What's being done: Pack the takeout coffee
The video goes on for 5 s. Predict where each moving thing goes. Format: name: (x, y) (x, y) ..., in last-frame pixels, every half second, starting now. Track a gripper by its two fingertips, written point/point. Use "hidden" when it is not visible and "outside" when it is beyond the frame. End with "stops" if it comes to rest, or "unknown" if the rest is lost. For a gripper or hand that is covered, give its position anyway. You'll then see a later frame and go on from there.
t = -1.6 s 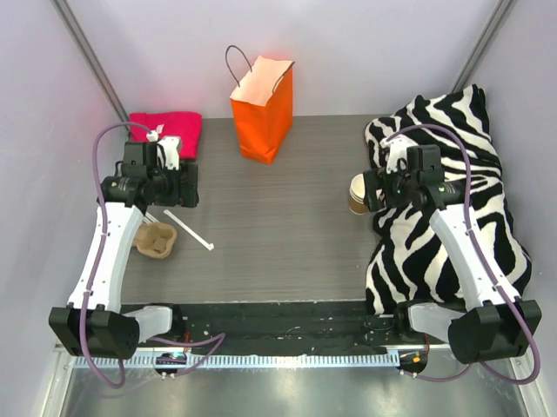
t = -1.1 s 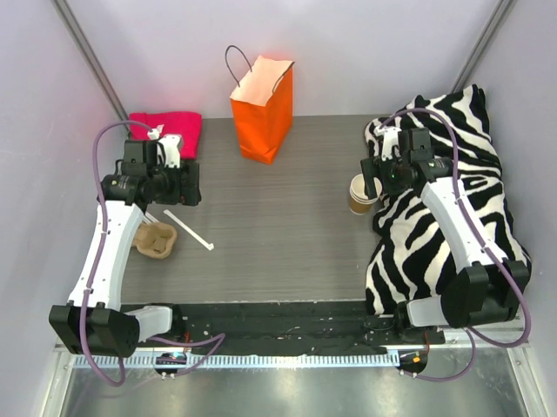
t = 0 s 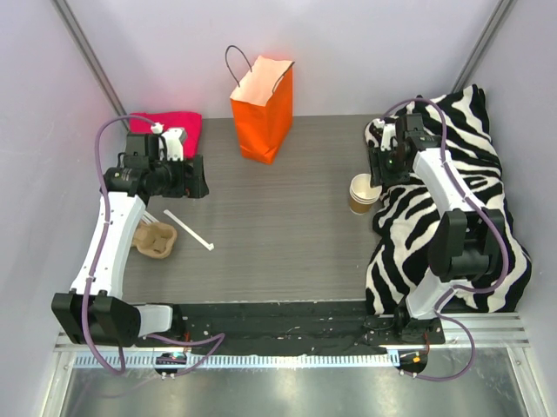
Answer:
single brown paper cup: (364, 191) (357, 191) (350, 191) (342, 204) (340, 210) (343, 214) (350, 217) (357, 220) (356, 214) (334, 210) (301, 224)
stack of brown paper cups: (363, 196) (356, 196) (350, 196) (340, 210) (337, 216) (343, 221) (353, 226) (364, 230) (372, 231) stops
robot's left gripper: (178, 189)/(208, 190) (181, 188)/(210, 189) (227, 192)/(250, 199) (291, 189)/(312, 194) (321, 202)/(336, 200) (330, 205)/(338, 204) (330, 210)/(332, 209) (336, 213)/(336, 213) (338, 207)/(339, 207) (331, 200)/(331, 200) (285, 218)/(285, 218)
robot's right gripper: (372, 186)/(386, 184) (377, 186)/(377, 186) (367, 185)/(367, 185) (358, 197)/(358, 197) (356, 202)/(356, 202) (357, 202)/(357, 202) (355, 202)/(355, 202) (344, 206)/(358, 205) (345, 200)/(362, 200) (368, 190)/(385, 187) (368, 217)/(382, 212)

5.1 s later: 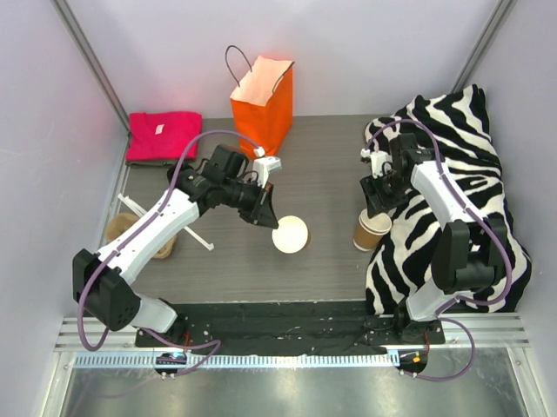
single brown paper cup: (291, 235) (288, 238) (285, 241) (283, 245) (281, 248) (278, 246) (271, 246) (265, 247) stops
stack of brown paper cups: (372, 230) (360, 234) (350, 238) (346, 231) (342, 199) (346, 169) stops
robot's left gripper: (278, 225)/(278, 225) (273, 232)/(274, 232) (273, 232)/(273, 232) (271, 236)/(271, 236) (270, 239)/(270, 239) (269, 232)/(269, 232) (260, 236)/(260, 237) (249, 230)/(263, 237) (193, 173)/(218, 177) (181, 168)/(203, 179) (184, 173)/(197, 180)
robot's right gripper: (369, 217)/(383, 211) (362, 213)/(377, 205) (354, 222)/(368, 215) (356, 223)/(360, 221) (353, 186)/(354, 186) (361, 159)/(361, 159) (353, 162)/(364, 158) (351, 154)/(372, 143) (355, 130)/(380, 114) (342, 155)/(363, 142) (340, 169)/(360, 158)

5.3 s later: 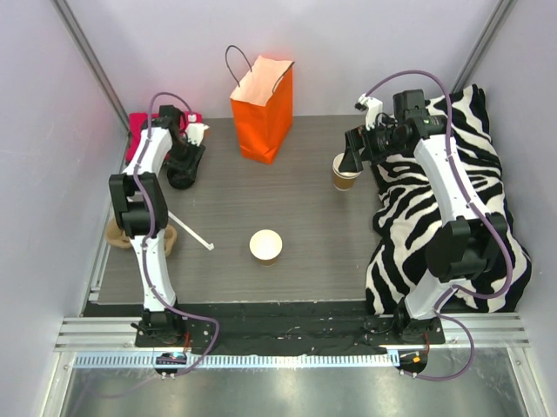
black cup lid: (181, 175) (180, 175) (178, 172) (175, 169) (170, 174) (148, 178) (154, 184) hidden (152, 184) hidden hidden
black cup lid: (181, 178) (181, 178) (181, 178) (181, 178) (181, 178) (181, 178) (181, 178) (181, 178) (187, 176) (215, 144) (252, 120)
robot's left gripper: (187, 174)/(195, 178) (189, 175)/(194, 177) (191, 176)/(191, 176) (187, 169)/(188, 170) (183, 177)/(184, 177) (160, 178)/(161, 178) (161, 174)/(175, 178) (186, 179)/(197, 186) (191, 188)/(192, 189) (223, 132)/(224, 133) (246, 116)/(245, 116)
robot's right gripper: (340, 170)/(359, 159) (340, 169)/(359, 159) (339, 170)/(359, 160) (335, 171)/(353, 161) (334, 172)/(351, 162) (333, 172)/(351, 162) (333, 172)/(351, 162) (333, 173)/(350, 163) (334, 169)/(353, 159) (339, 150)/(360, 134) (321, 138)/(338, 124)

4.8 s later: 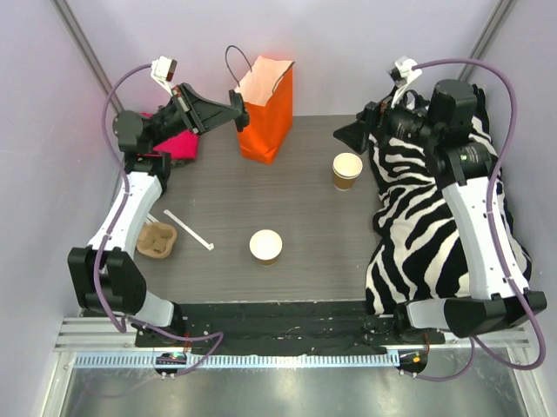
black cup lid: (239, 110) (262, 128) (260, 126) (261, 127) (262, 128) (266, 148) (265, 209) (269, 238) (267, 238) (267, 244) (266, 244)
robot's left gripper: (239, 109)/(238, 109) (256, 134)/(255, 134) (257, 131)/(256, 132) (258, 132)/(257, 133) (260, 135)/(259, 136) (230, 143)/(236, 156) (180, 183)/(203, 174) (177, 195)/(201, 185) (178, 198)/(202, 188) stops
robot's right gripper: (335, 132)/(356, 116) (308, 126)/(315, 124) (283, 128)/(285, 129) (274, 129)/(275, 131) (268, 131)/(269, 131) (276, 146)/(276, 146) (268, 200)/(268, 200) (273, 225)/(273, 225) (270, 225)/(270, 225) (270, 231)/(270, 231) (268, 231)/(268, 231)

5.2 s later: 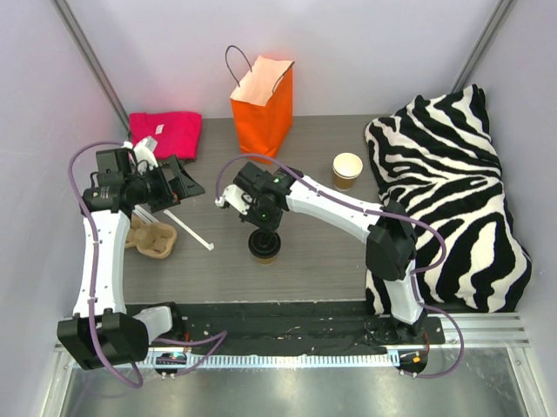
single brown paper cup: (265, 247) (270, 235) (278, 217) stops
black cup lid: (265, 243) (270, 230) (278, 212) stops
robot's left gripper: (180, 200)/(203, 189) (181, 201)/(204, 189) (183, 201)/(205, 189) (188, 197)/(208, 185) (239, 192)/(247, 188) (277, 204)/(278, 203) (280, 209)/(280, 209) (278, 212)/(278, 212) (276, 212)/(276, 212) (278, 213)/(278, 212) (277, 208)/(278, 207)
robot's right gripper: (269, 230)/(269, 230) (276, 218)/(276, 217) (284, 201)/(285, 200) (281, 198)/(286, 190) (304, 177)/(309, 175) (284, 199)/(286, 199) (284, 209)/(285, 209) (284, 210)/(285, 210) (285, 210)/(285, 210) (283, 210)/(284, 210) (282, 202)/(282, 203)

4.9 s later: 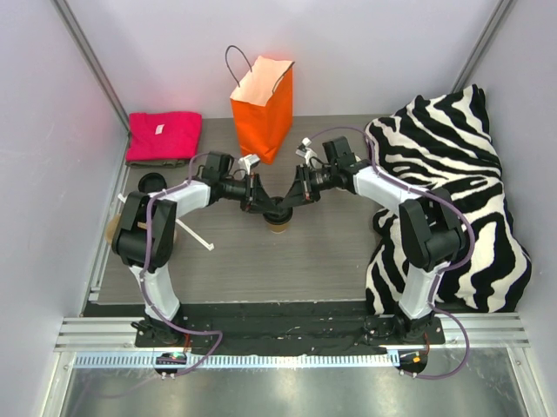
single brown paper cup: (278, 216) (278, 216) (278, 212) (277, 208) (277, 208) (277, 208) (275, 207) (273, 206) (273, 206) (270, 206) (243, 204)
black cup lid: (278, 210) (278, 210) (278, 206) (277, 202) (277, 202) (277, 202) (275, 201) (272, 201) (272, 201) (269, 200) (241, 198)
robot's left gripper: (277, 211)/(278, 210) (282, 213)/(283, 212) (282, 218)/(282, 218) (280, 216)/(281, 214) (279, 205)/(282, 202) (276, 205)/(278, 204) (275, 205)/(277, 203) (270, 190)/(279, 184) (217, 172)/(233, 165) (192, 171)/(212, 162) (167, 180)/(184, 167)
robot's right gripper: (283, 206)/(283, 206) (277, 198)/(277, 198) (273, 201)/(274, 202) (271, 200)/(272, 200) (267, 182)/(268, 182) (274, 194)/(274, 194) (274, 196)/(274, 196) (270, 174)/(279, 179) (292, 207)/(306, 189) (281, 230)/(290, 208) (247, 222)/(255, 201)

